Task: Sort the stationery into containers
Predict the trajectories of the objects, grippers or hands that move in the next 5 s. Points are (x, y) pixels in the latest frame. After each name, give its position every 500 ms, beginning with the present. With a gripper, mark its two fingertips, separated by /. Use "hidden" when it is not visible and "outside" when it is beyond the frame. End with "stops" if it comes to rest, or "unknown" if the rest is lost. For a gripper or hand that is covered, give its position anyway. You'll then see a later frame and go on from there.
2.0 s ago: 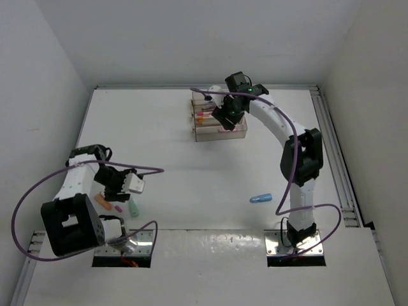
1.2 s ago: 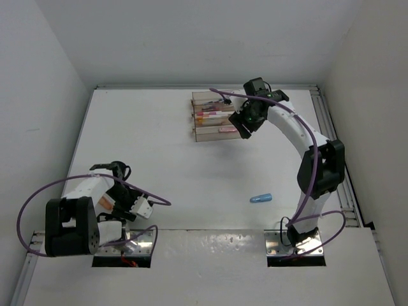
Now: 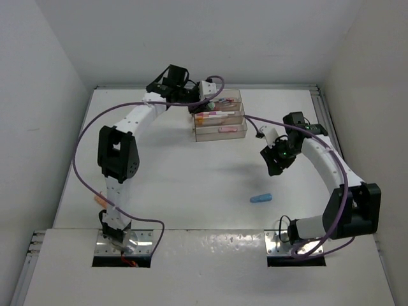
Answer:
green translucent correction tape: (210, 106) (213, 114) (214, 131) (214, 131) (214, 131) (214, 131) (213, 132) stops
blue translucent correction tape: (261, 198) (261, 198) (261, 198) (261, 197) (259, 188) hidden hidden (230, 134) stops
robot's left gripper: (209, 104)/(210, 109) (213, 114)/(215, 119) (213, 96)/(219, 107) (170, 76)/(181, 88) (151, 91)/(163, 100) (134, 95)/(147, 102) (125, 111)/(137, 117) (126, 152)/(128, 166) (110, 174)/(108, 188) (103, 194)/(102, 201) (102, 204)/(101, 212)
robot's right gripper: (270, 174)/(277, 166) (267, 180)/(272, 171) (261, 190)/(264, 178) (260, 203)/(260, 190) (258, 193)/(258, 190) (222, 117)/(223, 113) (227, 119)/(228, 116) (227, 132)/(230, 119) (234, 132)/(240, 120) (236, 136)/(241, 125) (236, 137)/(241, 126)

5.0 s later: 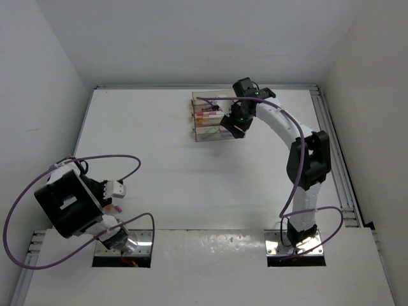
orange translucent correction tape: (104, 203) (109, 197) (114, 192) (115, 192) (115, 192) (113, 193) (112, 173) (142, 120) (188, 97) (210, 111) (214, 132)
white marker with pink cap: (111, 202) (115, 199) (120, 196) (120, 196) (120, 196) (122, 197) (122, 197) (122, 197) hidden hidden hidden
robot's left gripper: (102, 204)/(101, 212) (107, 196)/(105, 204) (113, 178)/(111, 186) (113, 168)/(111, 176) (115, 180)/(116, 188) (114, 188)/(118, 193) (108, 172)/(113, 175) (135, 133)/(137, 135) (200, 92)/(200, 95) (212, 112)/(213, 115) (212, 113)/(215, 122)
robot's right gripper: (236, 137)/(241, 126) (236, 138)/(241, 127) (237, 142)/(243, 131) (237, 145)/(243, 134) (239, 147)/(246, 137) (241, 147)/(247, 136) (241, 147)/(248, 136) (246, 143)/(253, 134) (264, 120)/(274, 117) stops

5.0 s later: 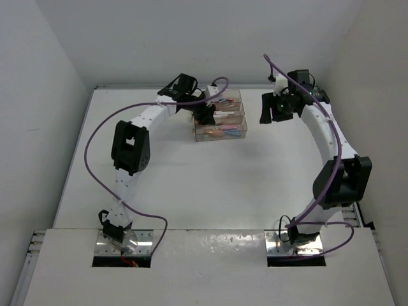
white marker with pink cap: hidden (122, 197) (122, 197) (122, 197) (121, 198) (129, 176) (162, 121) (193, 93) (209, 103) (211, 117) (211, 119)
robot's left gripper: (212, 113)/(215, 122) (141, 119)/(147, 127) (120, 177)/(125, 182) (120, 189)/(124, 194) (121, 195)/(125, 198) (127, 180)/(129, 181) (162, 116)/(164, 118) (204, 97)/(204, 99) (211, 101)/(212, 103) (212, 104)/(218, 115) (159, 59)/(175, 67)
robot's right gripper: (261, 121)/(273, 119) (252, 119)/(263, 117) (247, 123)/(257, 120) (248, 124)/(258, 121) (249, 124)/(259, 121) (250, 124)/(260, 121) (258, 122)/(268, 119) (264, 125)/(274, 122) (266, 125)/(278, 122) (267, 129)/(280, 126) (278, 124)/(291, 123)

